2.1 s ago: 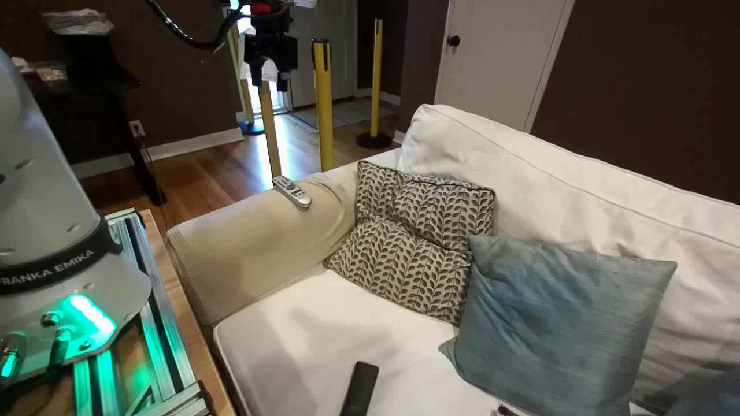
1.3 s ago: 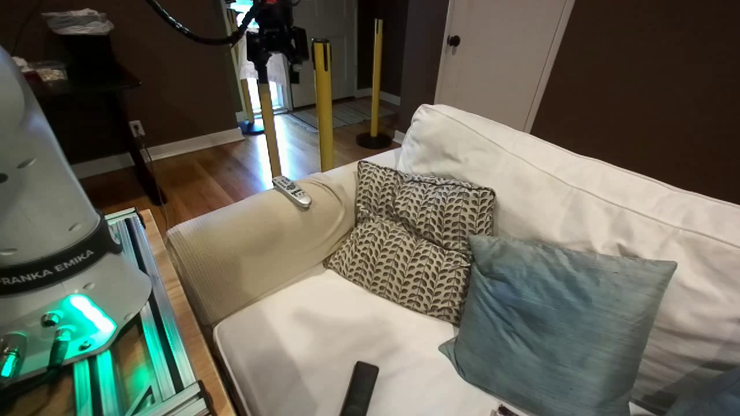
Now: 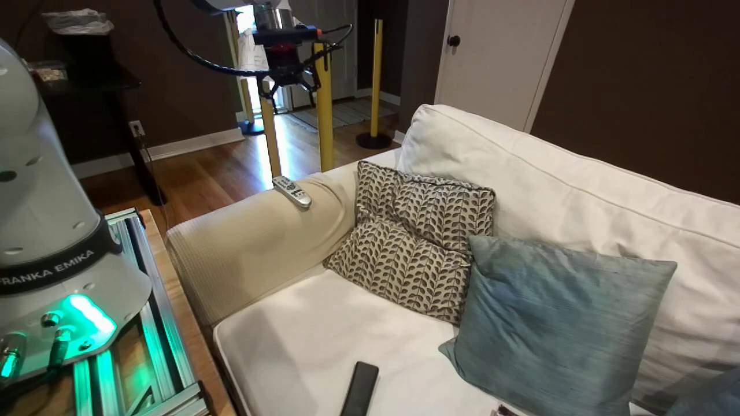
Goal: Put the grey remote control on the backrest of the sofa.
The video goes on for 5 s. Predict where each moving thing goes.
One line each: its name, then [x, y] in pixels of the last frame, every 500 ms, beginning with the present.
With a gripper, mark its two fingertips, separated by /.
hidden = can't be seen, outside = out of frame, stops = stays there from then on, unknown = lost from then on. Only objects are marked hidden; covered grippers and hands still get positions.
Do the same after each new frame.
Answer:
grey remote control: [291, 192] [291, 192] [291, 192] [291, 192] [291, 192] [291, 192] [291, 192] [292, 192] [298, 191] [300, 181] [303, 168]
gripper: [313, 107]/[280, 113] [313, 109]/[280, 115] [316, 122]/[286, 131] [313, 139]/[285, 148] [302, 160]/[274, 167] [297, 172]/[270, 179] [299, 180]/[272, 188] [305, 181]/[279, 189] [302, 186]/[287, 191] [304, 184]/[288, 187] [313, 170]/[296, 172]

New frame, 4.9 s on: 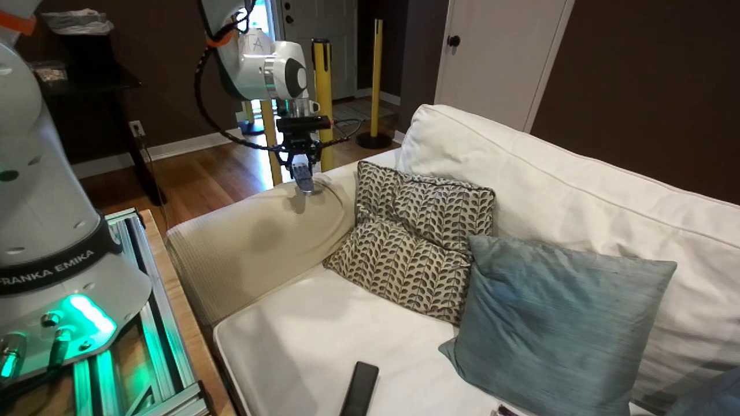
grey remote control: [302, 174] [308, 152] [314, 135] [324, 129] [334, 128] [359, 122] [393, 113] [416, 104] [421, 102] [452, 97] [482, 91]
gripper: [310, 175]/[294, 178] [318, 154]/[300, 156] [331, 136]/[312, 136] [333, 132]/[314, 131] [336, 132]/[317, 132] [373, 123]/[354, 123] [408, 113]/[388, 115] [435, 101]/[413, 104] [434, 101]/[412, 104] [468, 90]/[445, 97] [493, 88]/[471, 97]

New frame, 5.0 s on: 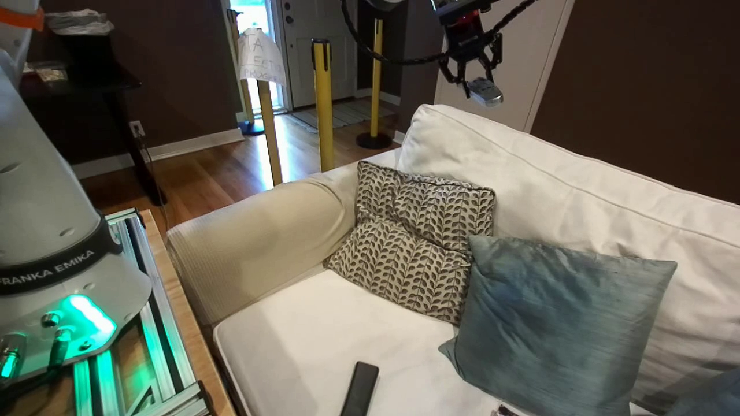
grey remote control: [482, 91] [490, 94] [498, 97] [504, 104] [502, 110] [496, 115] [495, 122] [494, 129] [494, 135] stops
gripper: [493, 88]/[471, 97] [507, 93]/[487, 103] [510, 94]/[490, 103] [507, 100]/[490, 110] [500, 104]/[486, 114] [491, 109]/[480, 119] [487, 117]/[477, 127] [488, 122]/[478, 133] [494, 124]/[480, 138] [501, 112]/[482, 131] [514, 94]/[491, 113]

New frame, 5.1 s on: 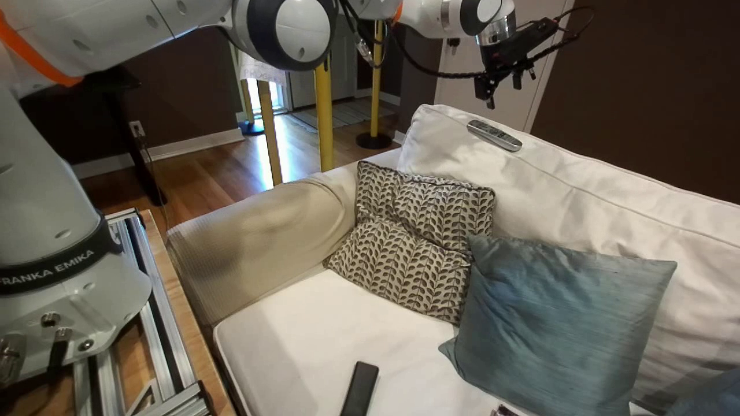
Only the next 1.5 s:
gripper: [518, 89]/[493, 108] [526, 77]/[495, 93] [521, 74]/[486, 87] [516, 74]/[479, 84]

